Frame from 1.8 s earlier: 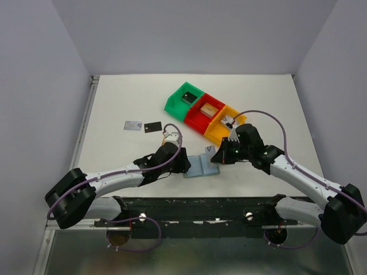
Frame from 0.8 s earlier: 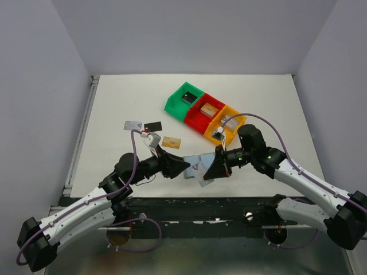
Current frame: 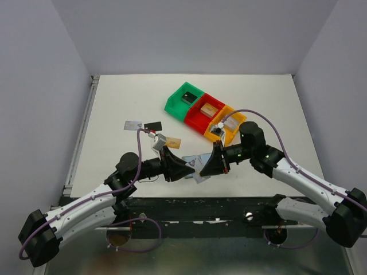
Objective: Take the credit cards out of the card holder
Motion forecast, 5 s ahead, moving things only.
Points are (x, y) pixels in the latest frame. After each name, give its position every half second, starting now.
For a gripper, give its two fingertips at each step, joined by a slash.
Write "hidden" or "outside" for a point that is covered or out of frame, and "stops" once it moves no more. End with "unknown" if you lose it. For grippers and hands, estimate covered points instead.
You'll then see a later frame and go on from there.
silver credit card: (198, 171) (197, 170) (198, 174) (200, 182) (202, 183) (199, 178) (193, 164) (193, 155) (193, 155) (189, 147) (185, 139)
robot's left gripper: (194, 166)/(195, 170) (194, 171)/(194, 171) (194, 174)/(194, 174) (197, 184)/(197, 184) (199, 182)/(199, 182) (192, 168)/(197, 182) (174, 154)/(182, 167) (177, 151)/(182, 160) (184, 154)/(185, 159) (186, 159)/(186, 159) (177, 144)/(177, 144)
robot's right gripper: (200, 174)/(200, 174) (200, 174)/(200, 173) (204, 167)/(204, 157) (205, 172)/(206, 164) (203, 176)/(204, 173) (203, 173)/(203, 173) (199, 159)/(199, 159) (203, 150)/(203, 150) (202, 150)/(202, 150) (201, 150)/(201, 150) (206, 150)/(208, 144)

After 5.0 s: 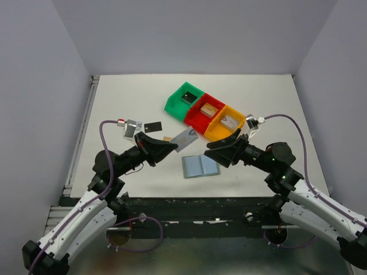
silver credit card: (185, 139) (166, 137) (147, 134) (133, 133) (135, 139) (133, 137) (131, 138) (130, 137) (132, 137) (135, 138) hidden
robot's left gripper: (177, 145)/(177, 145) (149, 129)/(149, 129) (139, 125)/(139, 125) (131, 134)/(131, 134) (132, 138)/(132, 138) (128, 136)/(128, 136) (126, 136)/(126, 136) (122, 134)/(124, 134) (120, 132)/(123, 131) (125, 127)/(140, 127) (139, 142)/(152, 137)
robot's right gripper: (205, 150)/(208, 144) (204, 160)/(213, 155) (206, 169)/(215, 164) (207, 173)/(216, 167) (206, 174)/(216, 169) (206, 175)/(216, 169) (207, 176)/(217, 170) (207, 176)/(217, 170) (208, 176)/(217, 170) (210, 174)/(222, 169) (219, 163)/(236, 163)

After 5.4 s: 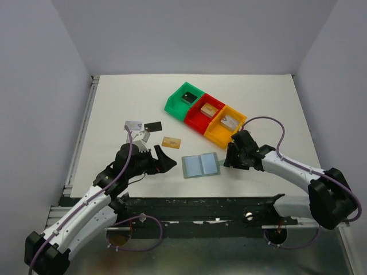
robot's left gripper: (163, 163)/(176, 162) (168, 168)/(180, 167) (170, 168)/(183, 167) (184, 167)/(197, 168) (193, 165)/(205, 167) (200, 165)/(211, 168) (197, 165)/(208, 168) (197, 166)/(208, 169) (200, 167)/(207, 169) (199, 167)/(209, 169) (205, 166)/(218, 172)
robot's right gripper: (225, 164)/(236, 166) (220, 162)/(228, 163) (220, 160)/(220, 160) (216, 165)/(216, 165) (214, 165)/(214, 165) (214, 164)/(214, 164) (214, 164)/(214, 164) (214, 164)/(214, 164) (214, 164)/(214, 164) (214, 164)/(214, 164) (222, 169)/(222, 169)

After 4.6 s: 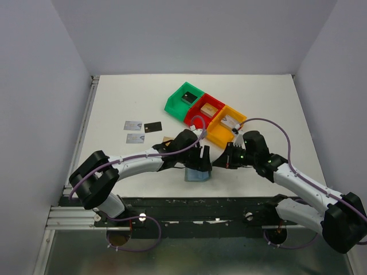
blue-green folding card holder: (198, 170) (200, 170) (201, 171) (202, 172) (204, 172) (207, 172) (206, 172) (203, 172) (203, 172) (200, 171) (198, 171)
robot's left gripper: (201, 166)/(212, 169) (201, 168)/(214, 173) (187, 167)/(201, 170) (185, 170)/(199, 174) (190, 171)/(203, 174) (197, 169)/(208, 173) (209, 168)/(219, 173) (212, 169)/(222, 176) (203, 167)/(214, 173) stops
robot's right gripper: (214, 164)/(214, 164) (223, 172)/(223, 172) (225, 174)/(225, 174) (225, 176)/(225, 176) (225, 176)/(225, 176) (224, 176)/(224, 176) (224, 175)/(224, 175) (224, 175)/(224, 175) (223, 175)/(223, 175) (220, 173)/(220, 173) (218, 171)/(218, 171)

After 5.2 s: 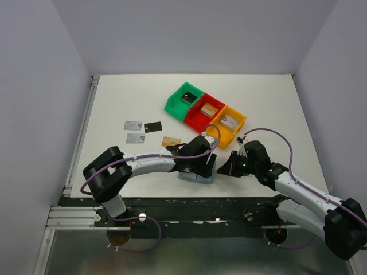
robot's left gripper: (200, 169)/(211, 174) (199, 167)/(211, 173) (198, 167)/(211, 173) (199, 167)/(211, 172) (197, 166)/(208, 171) (196, 165)/(207, 169) (199, 165)/(204, 167) (197, 164)/(207, 169) (201, 165)/(213, 171) stops

